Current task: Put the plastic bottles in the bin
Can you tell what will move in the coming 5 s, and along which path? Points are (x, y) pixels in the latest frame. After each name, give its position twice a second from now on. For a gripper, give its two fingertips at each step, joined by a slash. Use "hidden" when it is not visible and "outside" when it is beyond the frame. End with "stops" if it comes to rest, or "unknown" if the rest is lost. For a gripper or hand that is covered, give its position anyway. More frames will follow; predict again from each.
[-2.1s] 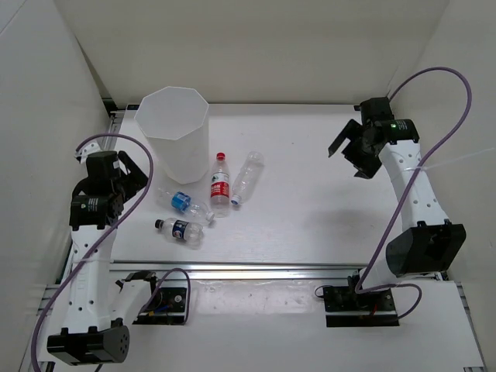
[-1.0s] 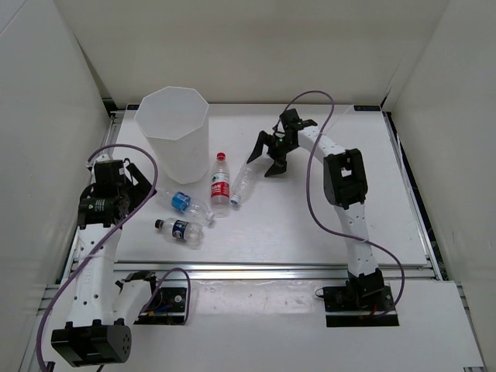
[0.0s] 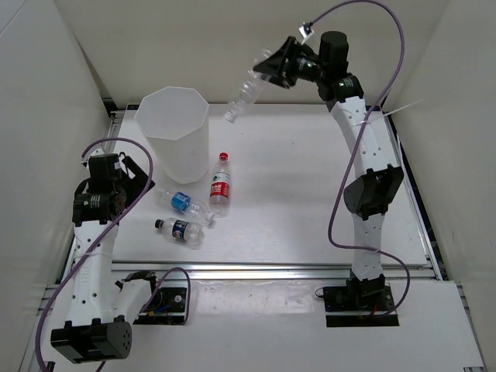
clear unlabeled bottle: (248, 86) (213, 88) (186, 109) (171, 132) hidden hidden hidden hidden hidden hidden hidden
red-label bottle with red cap: (220, 185) (221, 185) (223, 185) (226, 185) (228, 186) (227, 186) (225, 186) (233, 167) (247, 116) (208, 121) (177, 147)
robot's left gripper: (126, 202)/(149, 182) (126, 197)/(152, 180) (127, 197)/(153, 181) (130, 205)/(152, 185) (134, 218)/(155, 197) (137, 227)/(158, 207) (140, 234)/(161, 213) (139, 236)/(161, 216) (141, 233)/(161, 211) (154, 220)/(173, 198) (154, 213)/(171, 191)
robot's right gripper: (254, 69)/(260, 77) (216, 51)/(224, 54) (195, 60)/(211, 56) (274, 46)/(287, 59) (237, 147)/(250, 163) (232, 165)/(245, 177) (224, 172)/(237, 182) (230, 181)/(237, 186) (252, 70)/(259, 73) (205, 51)/(216, 46) (197, 49)/(218, 38)

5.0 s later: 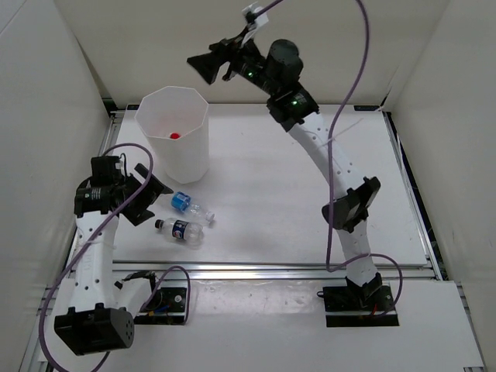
red-label bottle with red cap: (177, 147) (172, 149) (172, 149) (172, 149) (172, 149) (167, 148) stops
dark-label bottle with black cap: (180, 230) (180, 230) (179, 231) (147, 146) (162, 75) (178, 135) (181, 143) stops
robot's left gripper: (153, 213)/(171, 190) (165, 231)/(177, 206) (170, 241)/(177, 220) (138, 158)/(145, 142) (136, 59)/(155, 39) (103, 148)/(120, 127) (169, 228)/(176, 204) (170, 207)/(178, 185) (172, 201)/(176, 190) (168, 220)/(176, 199) (170, 210)/(181, 190)
robot's right gripper: (191, 56)/(212, 44) outside (305, 44)/(324, 49) (328, 64)/(344, 66) (327, 80)/(342, 84) (330, 95)/(346, 97) (322, 96)/(336, 101) (322, 101)/(337, 105) (321, 103)/(336, 107) (317, 101)/(330, 107) (318, 102)/(331, 107)

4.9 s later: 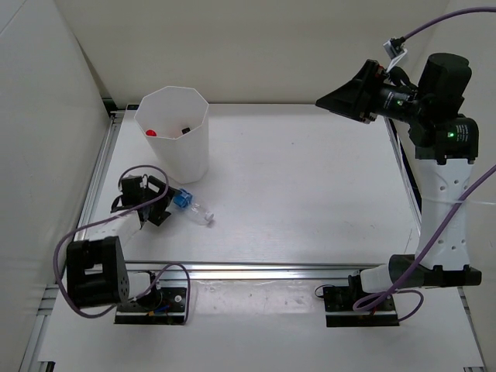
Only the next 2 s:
blue-label bottle: (187, 203) (188, 202) (191, 220) (137, 108) (163, 125)
robot's left gripper: (169, 212)/(180, 191) (176, 202)/(187, 184) (182, 220)/(189, 207) (120, 107)/(132, 93) (127, 90)/(153, 72)

